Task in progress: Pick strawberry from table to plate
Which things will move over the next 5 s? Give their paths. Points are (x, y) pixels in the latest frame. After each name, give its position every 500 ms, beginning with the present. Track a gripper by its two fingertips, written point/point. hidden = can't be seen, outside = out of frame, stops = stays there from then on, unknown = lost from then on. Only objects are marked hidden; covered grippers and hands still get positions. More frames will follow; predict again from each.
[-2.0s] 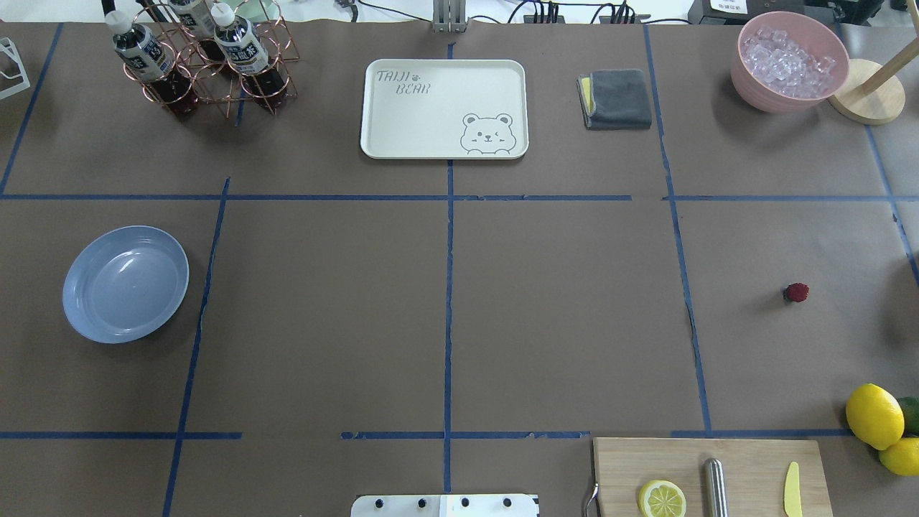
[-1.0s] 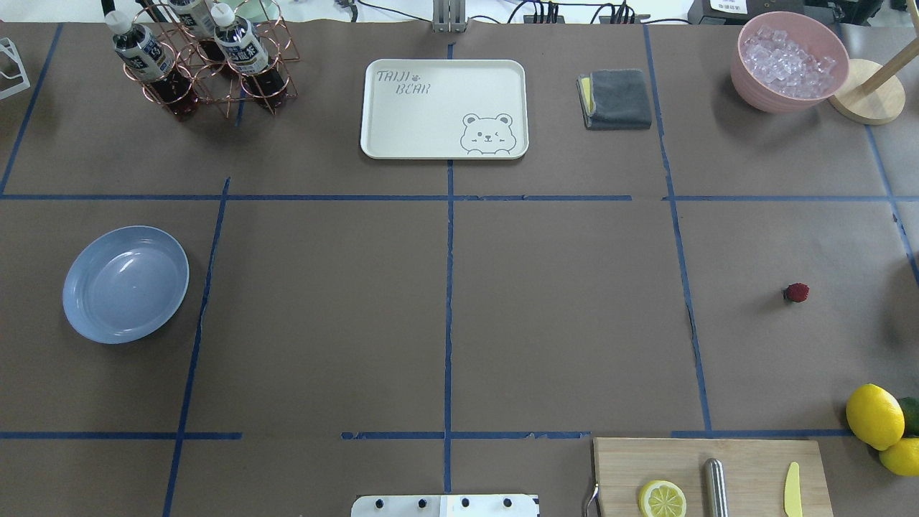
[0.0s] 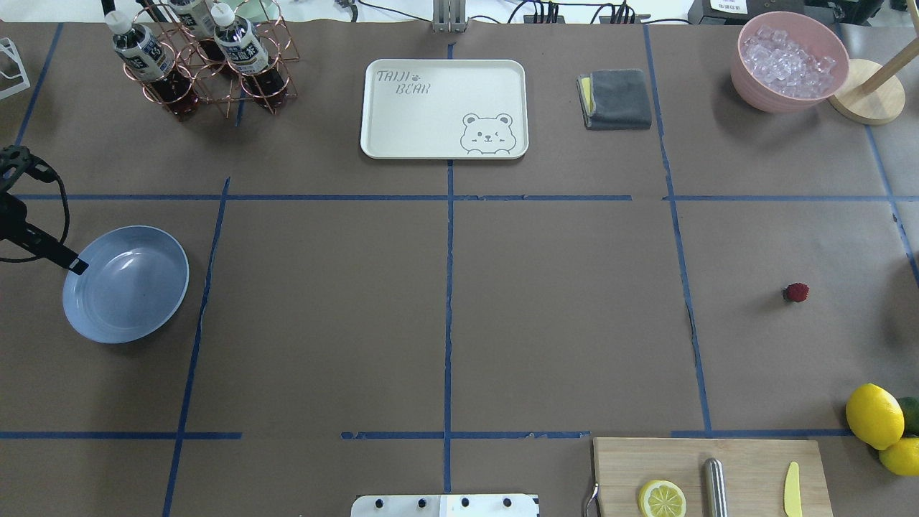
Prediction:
blue plate: (126, 284) (126, 284) (126, 284) (139, 285) (191, 263) (307, 264) (437, 291) (452, 300) stops
robot's left gripper: (51, 252)/(82, 270) (57, 252)/(85, 268) (71, 253)/(99, 269) (94, 262)/(103, 267) (128, 244)/(130, 245) (298, 265)/(300, 264) (390, 298)/(393, 297) (396, 305)/(398, 305) (381, 305)/(412, 300) stops
robot's right gripper: outside outside outside outside outside outside outside (918, 234)/outside (867, 247)/(911, 243) (801, 277)/(850, 274) (778, 297)/(825, 295)

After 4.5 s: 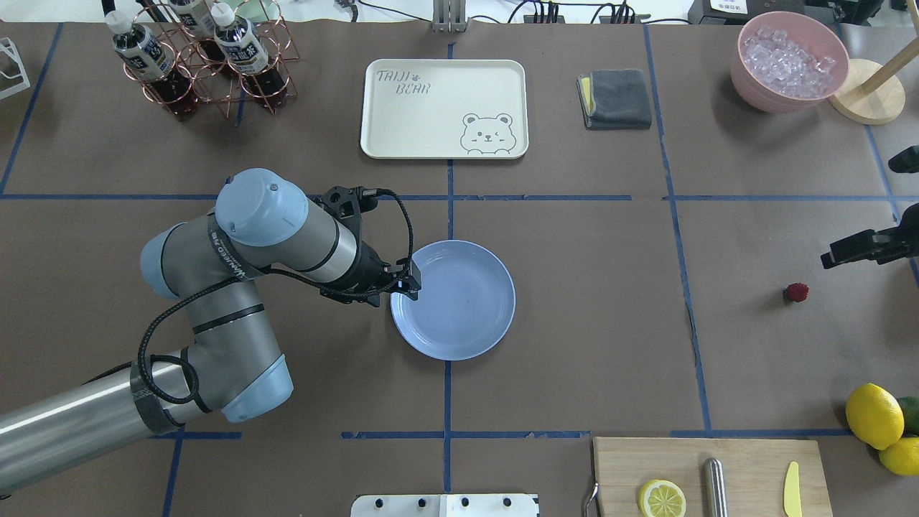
red strawberry: (795, 293) (795, 293) (795, 293) (765, 290) (686, 282) (607, 274) (564, 270) hidden hidden hidden hidden
robot's left gripper: (380, 301)/(415, 295) (377, 301)/(414, 295) (375, 302)/(411, 295) (372, 303)/(409, 296) (370, 297)/(406, 291) (321, 267)/(357, 261) (275, 238)/(312, 233) (240, 222)/(279, 217) (232, 221)/(279, 215) stops
robot's right gripper: (799, 278)/(849, 275) (778, 298)/(824, 296) (776, 298)/(819, 296) (774, 296)/(807, 294) (772, 290)/(789, 289) (646, 261)/(663, 266) (477, 281)/(495, 289) (436, 286)/(455, 294) (440, 297)/(458, 304) (441, 300)/(459, 306) (430, 290)/(473, 305)

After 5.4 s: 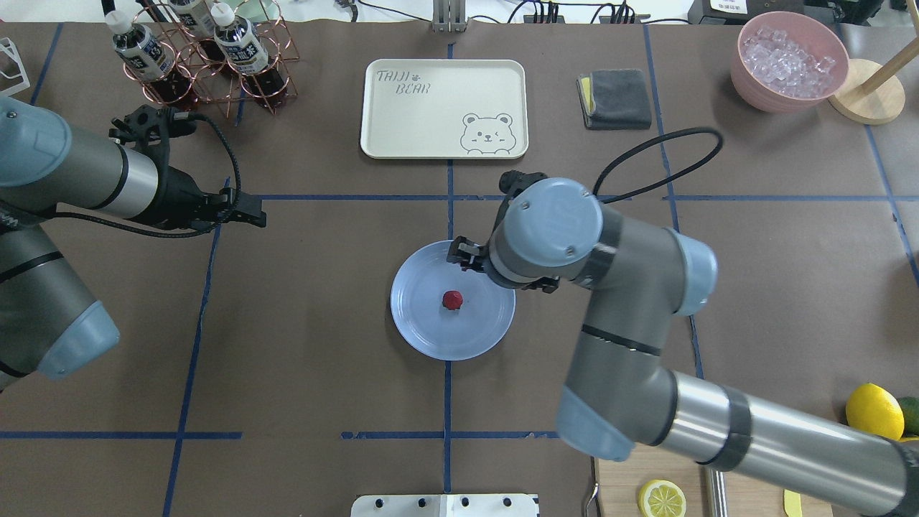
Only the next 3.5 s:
robot's left gripper: (211, 225)/(262, 221) (80, 202)/(134, 211) outside outside outside outside outside outside
robot's right gripper: (468, 267)/(522, 284) (632, 225)/(691, 233) (822, 195)/(883, 190) outside outside outside outside outside

